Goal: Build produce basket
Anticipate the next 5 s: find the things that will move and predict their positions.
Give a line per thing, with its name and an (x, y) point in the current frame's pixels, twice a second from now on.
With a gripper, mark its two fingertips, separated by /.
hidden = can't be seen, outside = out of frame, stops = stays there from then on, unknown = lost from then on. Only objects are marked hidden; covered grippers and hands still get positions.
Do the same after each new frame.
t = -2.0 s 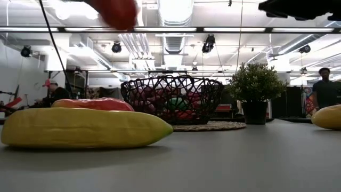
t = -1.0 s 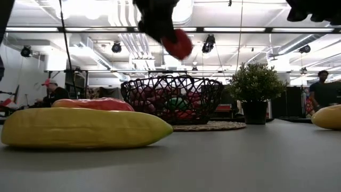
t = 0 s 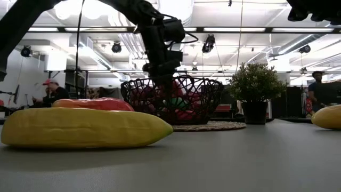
red-orange mango: (93, 111) (93, 111) (93, 111) (93, 111) (92, 111) (92, 111) (115, 85) (153, 42) (172, 14) (160, 9) (156, 11)
robot's left gripper: (163, 91)/(168, 92) (163, 90)/(170, 92) (167, 70)/(174, 69) (169, 37)/(172, 23) (110, 68)/(109, 60) (106, 108)/(107, 111) (109, 107)/(109, 109) (162, 25)/(163, 23) (173, 5)/(175, 5) (158, 2)/(159, 1) (154, 4)/(156, 3)
robot's right gripper: (281, 3)/(278, 4) (281, 4)/(278, 5) (281, 4)/(278, 5) (281, 4)/(278, 5) (281, 5)/(278, 6) (281, 5)/(278, 5) (279, 8)/(275, 10) (261, 2)/(252, 10) outside/(221, 0) outside outside

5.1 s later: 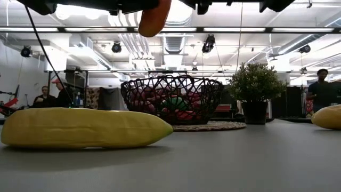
red-orange mango: (156, 11) (156, 12) (155, 40) (155, 69) (154, 93) (157, 97) stops
robot's left gripper: (154, 4)/(156, 3) (153, 4)/(156, 3) (143, 13)/(148, 14) (134, 8)/(139, 8) (126, 6)/(130, 5) (125, 5)/(129, 3) (125, 5)/(129, 3) (125, 5)/(129, 3) (126, 6)/(131, 5) (144, 9)/(145, 2) (123, 61)/(101, 36)
robot's right gripper: outside outside (165, 19)/(168, 22) (157, 56)/(161, 58) (152, 76)/(158, 77) (154, 75)/(163, 76) (163, 70)/(164, 70) (161, 79)/(161, 79) (172, 55)/(172, 55) (206, 26)/(206, 26) (224, 28)/(224, 28)

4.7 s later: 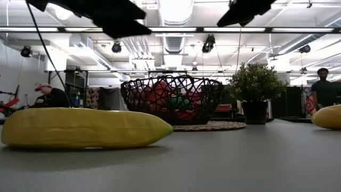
yellow banana: (86, 129) (86, 129) (87, 128) (99, 118) (143, 27) (157, 12) (165, 14) (171, 20) (176, 34) (178, 51) (170, 69)
robot's left gripper: (150, 30)/(144, 16) (101, 94)/(67, 71) (94, 136)/(63, 127) (83, 130)/(73, 127) (143, 31)/(138, 26) (170, 5)/(168, 1) (175, 15)/(175, 12) (175, 17)/(175, 12) (170, 3)/(169, 4) outside outside
robot's right gripper: (220, 25)/(220, 25) (225, 28)/(225, 28) (225, 33)/(225, 33) (225, 33)/(225, 33) (230, 20)/(226, 23) outside/(189, 8) outside outside (191, 2)/(190, 6) (186, 30)/(188, 33) (176, 45)/(178, 48)

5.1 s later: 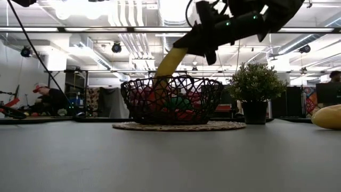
yellow banana: (169, 71) (170, 89) stops
yellow mango: (334, 117) (334, 117) (334, 117) (334, 117) (334, 117) (334, 117) (334, 117) (331, 114) (295, 94) (237, 70) (208, 69)
robot's right gripper: (175, 48)/(177, 50) (174, 55)/(178, 61) (194, 35)/(198, 45) (241, 67)/(247, 75) (318, 92)/(321, 89) (336, 106)/(330, 99) outside/(333, 108) (338, 116)/(331, 111) (292, 91)/(289, 93) (228, 41)/(230, 46) (203, 48)/(209, 53)

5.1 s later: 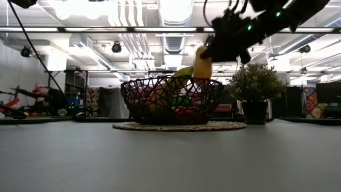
yellow mango: (202, 69) (200, 83) (197, 94) (194, 97) stops
robot's left gripper: outside outside outside outside outside (81, 81)/(90, 66) outside outside outside outside outside
robot's right gripper: (203, 57)/(208, 61) (197, 74)/(205, 76) (194, 75)/(205, 78) (200, 52)/(209, 58) (217, 8)/(213, 21) (223, 11)/(217, 21) (226, 20)/(219, 27) (227, 23)/(220, 31) (228, 26)/(221, 33) (231, 34)/(224, 40) (237, 52)/(229, 56)

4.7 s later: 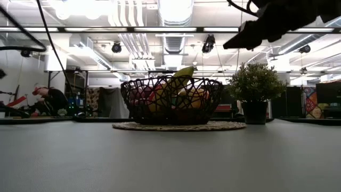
yellow lemon: hidden (34, 62) hidden (203, 1) (197, 10) (196, 12) (196, 10) (194, 14) (195, 39) (193, 83) (193, 91)
robot's left gripper: outside outside/(8, 83) outside outside (196, 9)/outside (193, 13)/(198, 2) (194, 9)/outside (191, 12)/outside outside outside outside
robot's right gripper: (234, 41)/(226, 46) (238, 51)/(230, 56) (249, 44)/(239, 53) (247, 35)/(237, 44) (245, 10)/(233, 26) (215, 4)/(208, 18) (202, 10)/(199, 19) (200, 12)/(199, 18) (203, 37)/(204, 39) (194, 81)/(195, 81) (197, 94)/(197, 92)

